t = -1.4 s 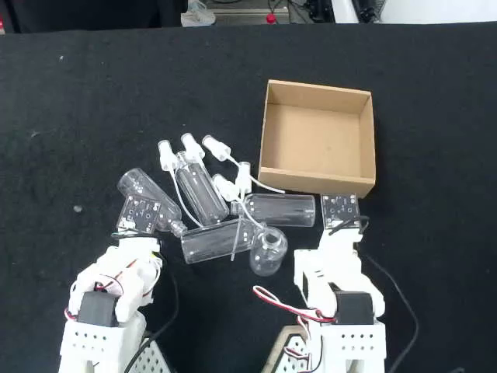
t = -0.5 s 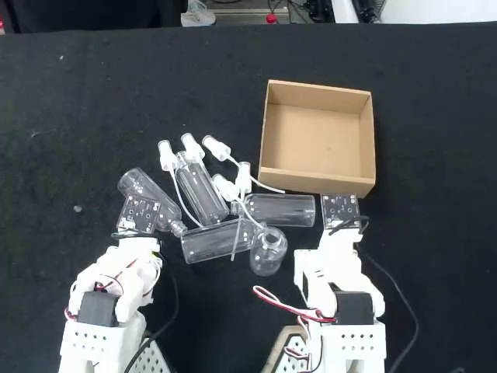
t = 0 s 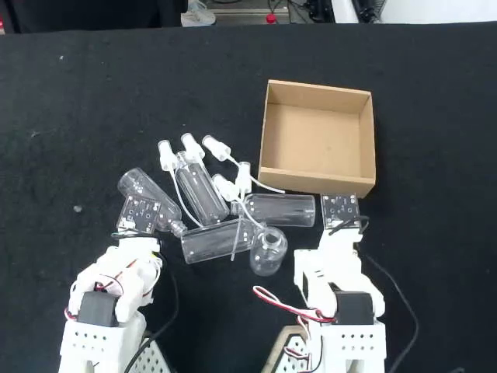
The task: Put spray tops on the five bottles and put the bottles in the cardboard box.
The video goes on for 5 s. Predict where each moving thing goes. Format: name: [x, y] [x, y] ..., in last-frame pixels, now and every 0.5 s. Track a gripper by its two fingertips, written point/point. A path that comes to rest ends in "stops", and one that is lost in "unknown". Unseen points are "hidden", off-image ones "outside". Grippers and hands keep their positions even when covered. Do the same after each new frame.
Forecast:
right gripper: [332, 235]/[342, 235] [335, 233]/[344, 233] [337, 232]/[346, 232] [341, 223]/[351, 222] [347, 204]/[359, 201] [326, 207]/[349, 192] [286, 225]/[327, 191] [264, 231]/[317, 188] [267, 220]/[325, 182] [252, 233]/[304, 191] [247, 244]/[297, 202]

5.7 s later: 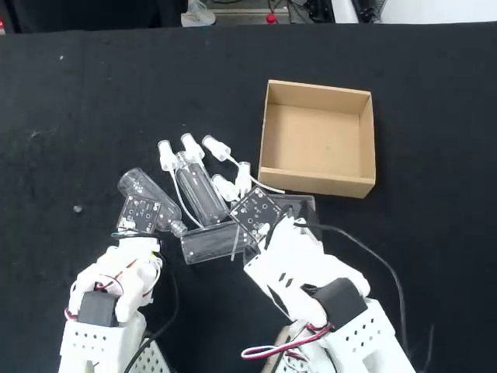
clear plastic bottle: [263, 249] [263, 249] [285, 236] [315, 225] hidden hidden hidden hidden hidden hidden hidden
right gripper: [245, 250]/[290, 213] [245, 249]/[274, 228] [269, 237]/[298, 219] [299, 223]/[330, 210] [394, 196]/[429, 198] [413, 183]/[445, 190] [431, 171]/[461, 182] [446, 162]/[473, 176] [444, 165]/[472, 180] [442, 167]/[471, 181] [440, 166]/[469, 179]

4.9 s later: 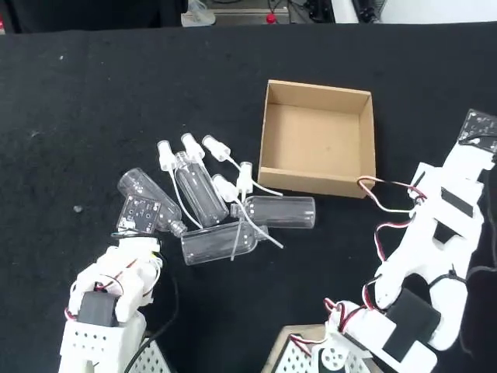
clear plastic bottle: hidden [454, 166] [415, 164] [317, 185] [288, 207] [287, 209] [287, 209] [285, 209] [283, 210] stops
white spray top with tube: [173, 174] [173, 174] [173, 174] [173, 174] [173, 174] [173, 174] [173, 174] [173, 174] [173, 175] [172, 175] [160, 169]
clear plastic bottle: [151, 202] [151, 202] [151, 202] [151, 202] [151, 202] [151, 202] [151, 202] [151, 202] [153, 202] [155, 203] [139, 211]
left gripper: [137, 247]/[146, 249] [137, 247]/[146, 249] [137, 247]/[146, 249] [137, 247]/[146, 249] [137, 247]/[146, 249] [113, 235]/[123, 237] [26, 202]/[35, 199] [107, 169]/[123, 163] [128, 165]/[144, 158] [149, 160]/[165, 153] [147, 150]/[162, 143]
right gripper: [440, 169]/[469, 182] [443, 153]/[471, 169] [402, 151]/[435, 154] [301, 179]/[333, 166] [271, 207]/[302, 186] [269, 213]/[301, 191] [269, 213]/[301, 191] [267, 213]/[300, 191] [265, 213]/[298, 192] stops

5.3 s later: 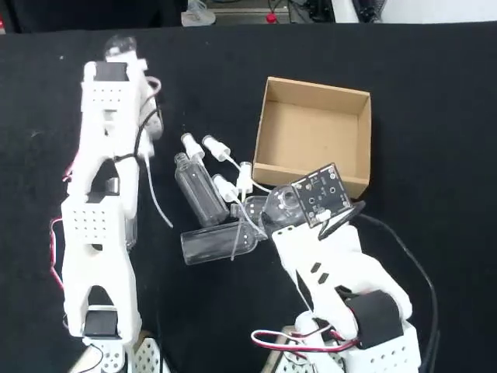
clear plastic bottle: [281, 211] [253, 207] [219, 211] [209, 216] [209, 216] [209, 216] [209, 216] [212, 219] [216, 221] [217, 218] [214, 215]
white spray top with tube: [149, 162] [103, 129] [117, 116] [168, 117] [201, 126] [207, 129] [202, 121] [213, 139] [222, 156] [222, 166] [216, 182]
clear plastic bottle: [122, 218] [132, 217] [134, 217] [134, 217] [134, 217] [134, 217] [134, 217] [134, 217] [134, 217] hidden hidden
left gripper: [137, 141]/[151, 135] [88, 102]/[105, 94] [94, 80]/[120, 74] [149, 78]/[180, 79] [190, 90]/[221, 96] [197, 93]/[228, 102] [192, 83]/[224, 92] [205, 106]/[235, 116] [216, 126]/[244, 138] [215, 139]/[242, 150] [210, 155]/[237, 165]
right gripper: [261, 214]/[295, 193] [231, 213]/[267, 186] [199, 220]/[232, 188] [191, 225]/[221, 193] [192, 226]/[221, 194] [192, 226]/[221, 194] [192, 226]/[221, 194] [193, 228]/[223, 196] [194, 230]/[225, 198] [196, 234]/[228, 198] [197, 235]/[229, 194]

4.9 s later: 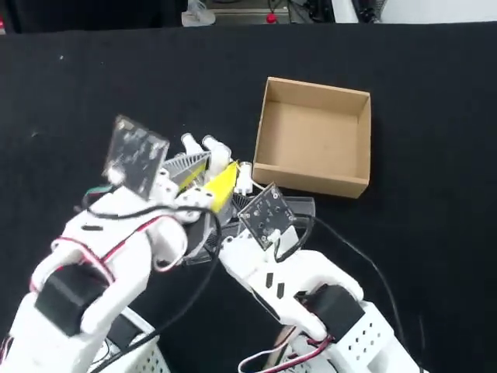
clear plastic bottle: [214, 215] [214, 214] [214, 214] [231, 204] [258, 173] [285, 141] [304, 115] [297, 104] [289, 96] [284, 95] [280, 97]
white spray top with tube: [217, 179] [212, 197] [218, 208] [236, 192] [262, 155] [289, 118] [308, 86] [299, 78] [291, 70] [285, 67] [280, 68]
left gripper: [210, 152]/[237, 162] [206, 165]/[235, 176] [200, 154]/[229, 166] [116, 138]/[143, 141] [111, 155]/[138, 156] [106, 172]/[134, 172] [102, 185]/[130, 184] stops
right gripper: [197, 235]/[229, 194] [197, 235]/[228, 193] [199, 233]/[225, 191] [213, 215]/[250, 185] [240, 179]/[275, 158] [267, 143]/[301, 131] [288, 112]/[319, 107] [281, 105]/[312, 100] [275, 99]/[306, 94] [270, 100]/[301, 94] [264, 104]/[298, 96]

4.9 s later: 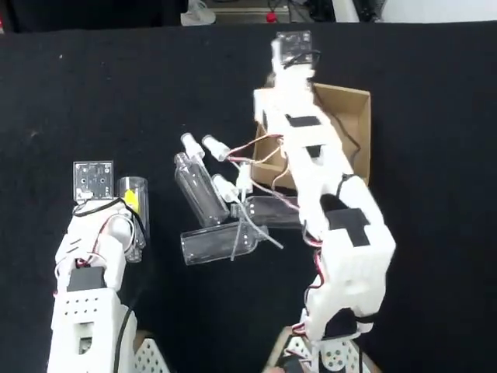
clear plastic bottle: [280, 96] [281, 100] [281, 101] [281, 101] [281, 101] [282, 101] [285, 102] stops
white spray top with tube: [279, 68] [283, 69] hidden hidden [286, 71] [286, 71] [289, 72] stops
cardboard box: [314, 137] [314, 137] [314, 137] [314, 137] [314, 137] [315, 137] [322, 136] stops
right gripper: [265, 103]/[296, 96] [262, 106]/[302, 97] [265, 103]/[305, 94] [285, 93]/[321, 87] [347, 96]/[374, 97] [370, 115]/[392, 120] [372, 124]/[391, 127] [375, 117]/[392, 120] [382, 98]/[401, 103] [358, 78]/[377, 81] [344, 79]/[363, 81]

